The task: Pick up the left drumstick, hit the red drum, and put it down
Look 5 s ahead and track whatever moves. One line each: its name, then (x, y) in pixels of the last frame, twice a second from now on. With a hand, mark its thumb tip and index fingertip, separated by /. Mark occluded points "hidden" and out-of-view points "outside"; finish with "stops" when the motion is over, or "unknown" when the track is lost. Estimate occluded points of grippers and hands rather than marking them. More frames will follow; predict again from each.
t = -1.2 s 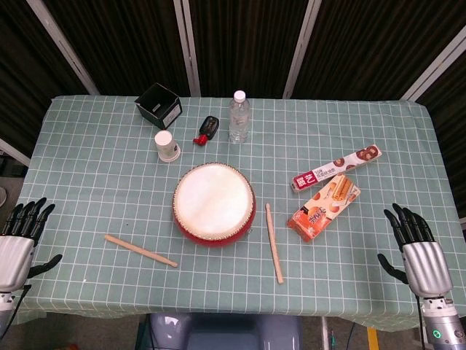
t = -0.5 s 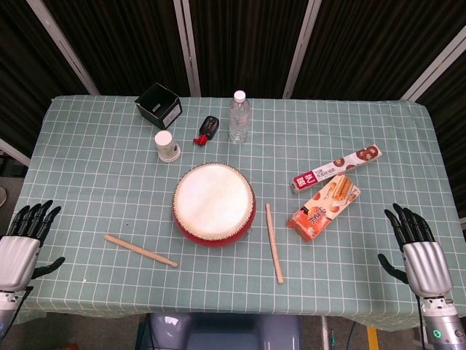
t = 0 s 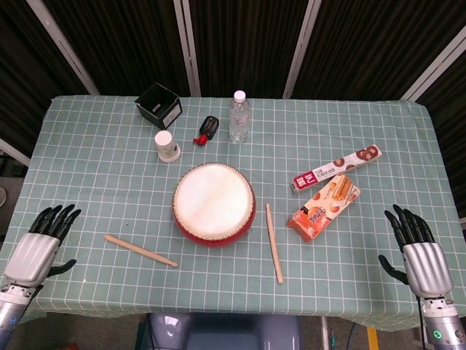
wooden drumstick: (141, 251) (141, 251) (141, 251) (141, 251) (141, 251) (144, 249) (148, 246) (149, 230) (160, 204) (163, 194) (150, 203)
left robot hand: (75, 261)/(79, 210) (105, 254)/(116, 223) (120, 250)/(125, 235) (121, 251)/(125, 238) (124, 249)/(127, 240) (126, 246)/(128, 238) (127, 243)/(129, 236) (128, 227)/(129, 219) (139, 204)/(138, 195) (141, 196)/(140, 187) (130, 208)/(129, 200)

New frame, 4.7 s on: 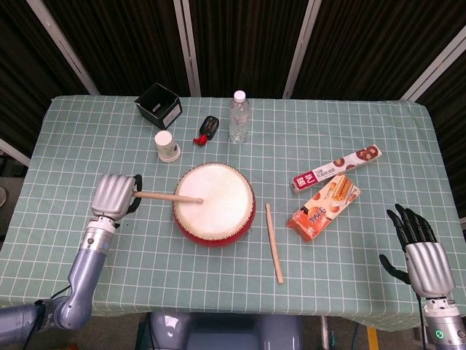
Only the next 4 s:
wooden drumstick: (162, 196) (153, 199) (177, 178) (165, 197) (161, 210) (152, 226) (145, 238) stops
left robot hand: (139, 198)/(139, 190) (133, 204)/(132, 196) (154, 178)/(154, 169) (144, 199)/(143, 190) (140, 210)/(140, 201) (131, 224)/(132, 216) (126, 235)/(127, 228) (122, 244)/(130, 216) (104, 245)/(109, 197)

